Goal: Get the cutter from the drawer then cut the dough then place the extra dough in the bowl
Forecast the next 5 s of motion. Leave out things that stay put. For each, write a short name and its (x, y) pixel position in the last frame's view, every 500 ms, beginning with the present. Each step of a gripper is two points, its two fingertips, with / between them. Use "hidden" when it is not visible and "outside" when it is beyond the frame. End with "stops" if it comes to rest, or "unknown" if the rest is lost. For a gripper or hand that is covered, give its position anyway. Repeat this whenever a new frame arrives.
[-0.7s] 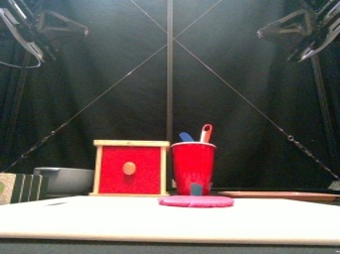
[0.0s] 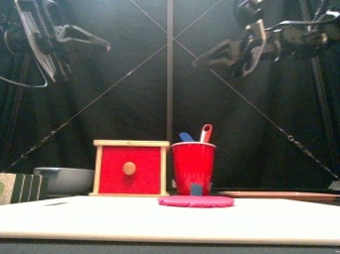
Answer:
left gripper: (109, 46)/(108, 49) (119, 84)/(117, 88) (128, 123)/(126, 127) (129, 145)/(127, 150) (133, 153)/(127, 160) (135, 158)/(123, 169) (134, 163)/(117, 178) (139, 167)/(125, 180) stops
right gripper: (193, 63)/(194, 66) (164, 95)/(166, 97) (135, 126)/(137, 129) (122, 139)/(123, 141) stops

